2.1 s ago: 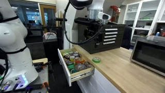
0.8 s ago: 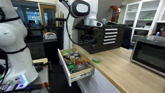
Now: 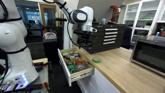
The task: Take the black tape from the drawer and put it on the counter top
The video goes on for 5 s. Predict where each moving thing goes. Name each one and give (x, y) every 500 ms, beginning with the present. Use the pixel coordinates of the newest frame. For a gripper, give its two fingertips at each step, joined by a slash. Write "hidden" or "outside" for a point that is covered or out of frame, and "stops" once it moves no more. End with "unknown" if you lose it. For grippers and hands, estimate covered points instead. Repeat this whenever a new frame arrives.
gripper: (88, 51)/(80, 49) (87, 51)/(79, 49) (82, 50)/(75, 49) (80, 51)/(73, 50) (80, 50)/(73, 50) (79, 51)/(73, 51) (77, 53)/(71, 53) (76, 55)/(71, 54) (76, 55)/(71, 54) (75, 58)/(69, 57) (74, 61)/(69, 59)

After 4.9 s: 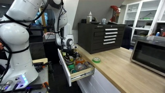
black tape roll: (69, 63) (69, 63) (69, 63) (69, 63) (69, 63) (69, 63) (68, 62) (67, 58) (68, 53) (73, 51) (78, 50)
gripper: (74, 60)/(69, 59) (74, 62)/(69, 61) (75, 63)/(70, 61) (76, 64)/(70, 63) (75, 64)/(72, 63) (72, 64)/(71, 64) (72, 63)/(71, 63) (70, 58)/(70, 58) (71, 53)/(71, 53) (76, 53)/(75, 53) (81, 50)/(80, 50)

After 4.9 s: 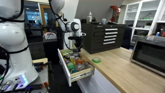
black tape roll: (77, 50) (80, 48) (83, 48) (87, 49) (91, 51) (95, 52) (96, 56) (97, 58) stops
gripper: (80, 51)/(79, 51) (84, 49)/(83, 49) (86, 48)/(86, 48) (90, 50)/(89, 50) (95, 52)/(95, 52) (98, 54)/(98, 54) (99, 55)/(98, 54) (101, 53)/(97, 52) (95, 48)/(90, 46) (91, 46)/(86, 45) (83, 47)/(78, 46)

